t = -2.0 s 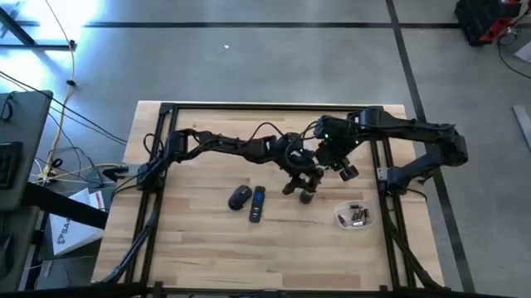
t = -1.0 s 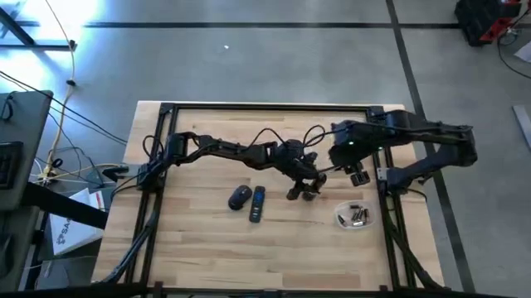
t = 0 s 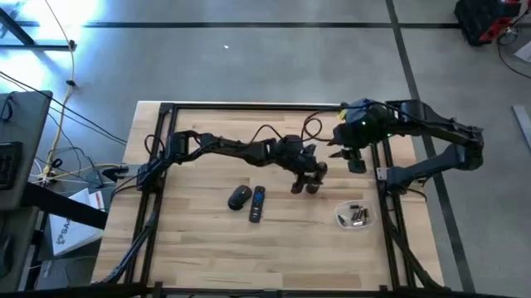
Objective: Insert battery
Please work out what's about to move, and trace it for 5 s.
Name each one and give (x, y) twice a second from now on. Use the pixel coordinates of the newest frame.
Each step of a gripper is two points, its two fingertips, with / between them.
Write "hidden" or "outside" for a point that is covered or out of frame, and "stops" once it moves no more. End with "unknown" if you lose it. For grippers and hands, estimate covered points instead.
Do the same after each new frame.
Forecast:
right gripper: (329, 157)/(327, 145) (326, 163)/(327, 152) (322, 172)/(320, 162) (319, 175)/(318, 167) (318, 175)/(317, 167) (317, 175)/(316, 168) (316, 175)/(315, 168) (320, 174)/(319, 167) (321, 174)/(319, 167) (319, 176)/(316, 168) (318, 176)/(315, 169)

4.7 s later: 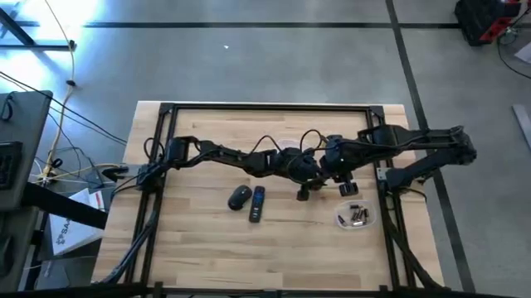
right gripper: (318, 176)/(315, 169) (318, 176)/(316, 169) (317, 174)/(317, 167) (316, 172)/(318, 166) (317, 173)/(318, 166) (326, 172)/(327, 163) (333, 170)/(335, 160) (335, 168)/(338, 159) (334, 165)/(338, 157) (334, 161)/(338, 151) (334, 163)/(337, 151)

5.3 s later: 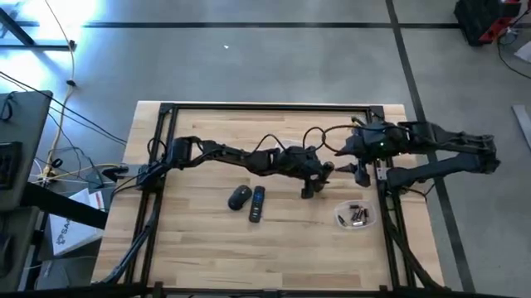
right gripper: (334, 170)/(335, 155) (329, 176)/(327, 162) (328, 175)/(326, 161) (327, 172)/(325, 160) (325, 172)/(323, 162) (324, 173)/(322, 165) stops

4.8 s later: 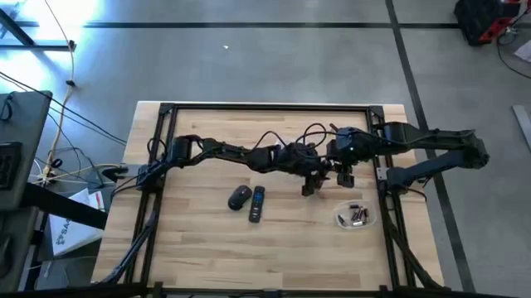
black flashlight: (320, 177) (317, 185) (314, 188) stops
left gripper: (329, 179)/(329, 169) (325, 189)/(326, 175) (324, 197)/(326, 182) (325, 197)/(328, 183) (326, 196)/(328, 182) (326, 196)/(328, 182) (322, 195)/(325, 181) (321, 196)/(324, 181) stops
right gripper: (323, 170)/(322, 163) (324, 178)/(319, 171) (322, 181)/(317, 175) (321, 182)/(316, 175) (321, 182)/(316, 175) (321, 182)/(316, 175) (321, 183)/(316, 174) stops

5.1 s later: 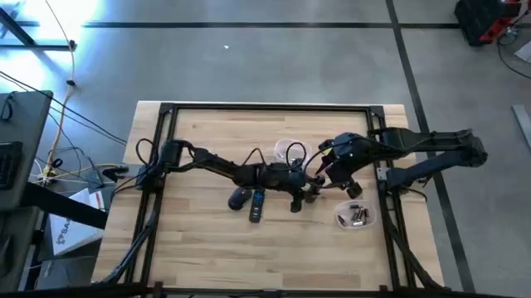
black flashlight: (314, 190) (296, 188) (278, 187) (268, 187) stops
left gripper: (319, 194)/(320, 182) (302, 192)/(303, 180) (284, 191)/(284, 178) (273, 191)/(273, 178) stops
right gripper: (320, 186)/(315, 174) (302, 182)/(297, 173) (282, 181)/(278, 174) (269, 181)/(265, 175) (270, 180)/(266, 174) stops

